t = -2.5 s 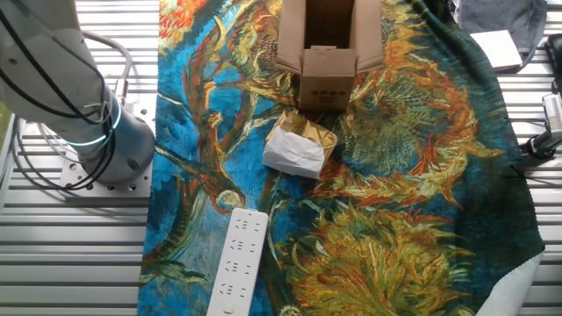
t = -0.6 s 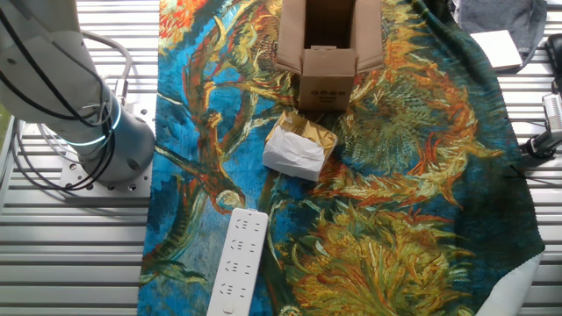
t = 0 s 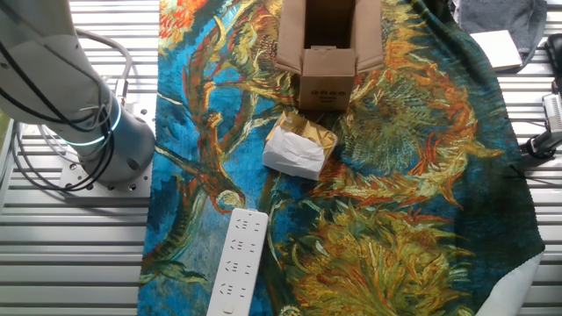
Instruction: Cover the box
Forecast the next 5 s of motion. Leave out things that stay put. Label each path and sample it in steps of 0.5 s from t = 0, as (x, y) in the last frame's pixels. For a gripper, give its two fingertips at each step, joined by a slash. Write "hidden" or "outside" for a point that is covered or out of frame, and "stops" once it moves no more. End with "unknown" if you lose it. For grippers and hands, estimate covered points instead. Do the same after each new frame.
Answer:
gripper: outside outside outside outside outside outside outside outside outside outside (332, 6)/(332, 6)

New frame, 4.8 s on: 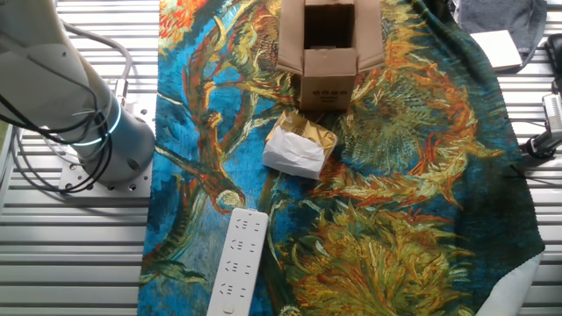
gripper: (333, 3)/(333, 3) (333, 11)/(333, 11) (329, 12)/(332, 17) (328, 12)/(333, 18) (328, 13)/(332, 18) (328, 13)/(332, 19) (329, 15)/(334, 20) (326, 21)/(330, 25) (338, 35)/(338, 35) (350, 35)/(350, 35) (361, 32)/(361, 32)

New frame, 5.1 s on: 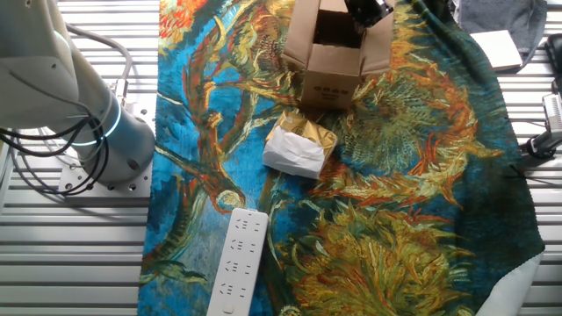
gripper: (360, 32)/(360, 32) (362, 32)/(362, 32) (369, 31)/(369, 31) (373, 30)/(374, 31) (378, 25)/(385, 30) (374, 16)/(381, 22) (365, 16)/(365, 16) outside outside stops

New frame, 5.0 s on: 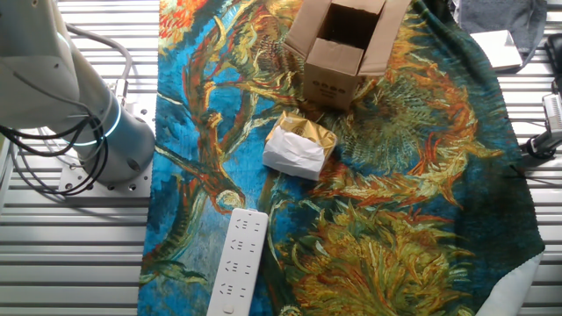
brown cardboard box: (342, 45) (342, 45) (342, 45) (342, 45) (342, 45) (347, 48) (359, 48) (371, 49) stops
gripper: outside outside (357, 13)/(360, 21) (358, 30)/(362, 38) (357, 44)/(361, 51) (364, 48)/(368, 55) (382, 43)/(388, 49) (387, 36)/(393, 43) (374, 22)/(379, 29) (352, 7)/(356, 14) (337, 7)/(340, 14)

